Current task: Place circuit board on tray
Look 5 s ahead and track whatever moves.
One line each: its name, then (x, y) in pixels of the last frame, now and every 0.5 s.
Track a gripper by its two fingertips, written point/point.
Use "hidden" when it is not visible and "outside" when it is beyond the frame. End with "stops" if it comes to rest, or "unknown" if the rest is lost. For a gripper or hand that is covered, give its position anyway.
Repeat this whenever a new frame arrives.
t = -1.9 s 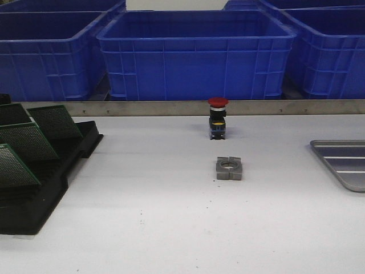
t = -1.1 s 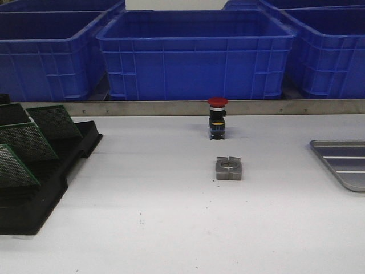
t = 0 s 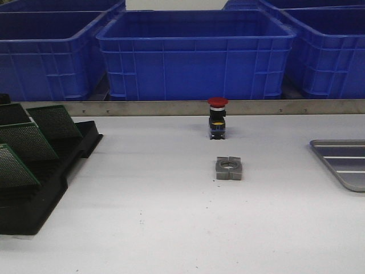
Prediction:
green perforated circuit board: (2, 167) (2, 167) (2, 165) (11, 133) (108, 93) (166, 78) (167, 78) (171, 73) (171, 72) (170, 73) (169, 75)
robot's left gripper: outside outside outside (1, 120)/(1, 120) (102, 83)/(102, 83) (157, 65)/(158, 65) (158, 65)/(158, 65) (161, 59)/(161, 59) stops
robot's right gripper: outside outside outside outside outside outside outside outside outside (254, 89)/(258, 84) (186, 90)/(189, 89)

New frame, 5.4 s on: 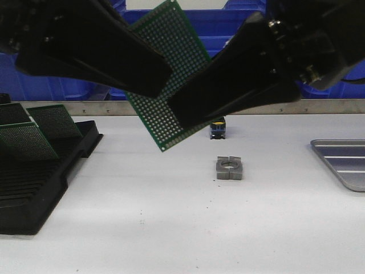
green perforated circuit board: (168, 76) (230, 119) (315, 123) (349, 128) (347, 145) (348, 161) (347, 164) stops
green perforated circuit board: (24, 143) (24, 143) (24, 143) (24, 143) (24, 143) (24, 143) (24, 143) (24, 143) (24, 143) (25, 136) (58, 121)
robot's left gripper: (160, 57)/(164, 61) (155, 54)/(165, 63) (155, 54)/(164, 63) (154, 53)/(164, 63) (154, 53)/(164, 63) (154, 53)/(164, 63) (103, 48)/(105, 73) (20, 89)/(22, 117) (39, 117)/(41, 135) (38, 121)/(38, 122) (59, 86)/(59, 86)
robot's right gripper: (186, 93)/(186, 93) (230, 149)/(230, 150) (340, 128)/(341, 128) (351, 136)/(351, 137) (356, 145)/(358, 146) (359, 129)/outside outside outside outside outside (353, 28)/outside

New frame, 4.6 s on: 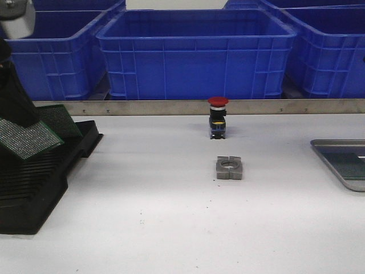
green perforated circuit board: (25, 133) (66, 118) (115, 98) (144, 86) (145, 90) (237, 139) (350, 130) (360, 164) (362, 171) stops
robot's left gripper: (36, 113)/(36, 114) (70, 77)/(70, 77) (143, 38)/(143, 38) (149, 32)/(149, 32) (147, 35)/(151, 30) (146, 37)/(152, 29) (146, 37)/(152, 29) (145, 37)/(152, 30) (135, 34)/(140, 29) (58, 8)/(58, 8) outside
robot's right gripper: outside (336, 31)/(357, 35) (250, 67)/(251, 63) (168, 102)/(178, 105) (173, 105)/(173, 105) (257, 151)/(257, 151) (362, 142)/(362, 142) outside outside outside outside

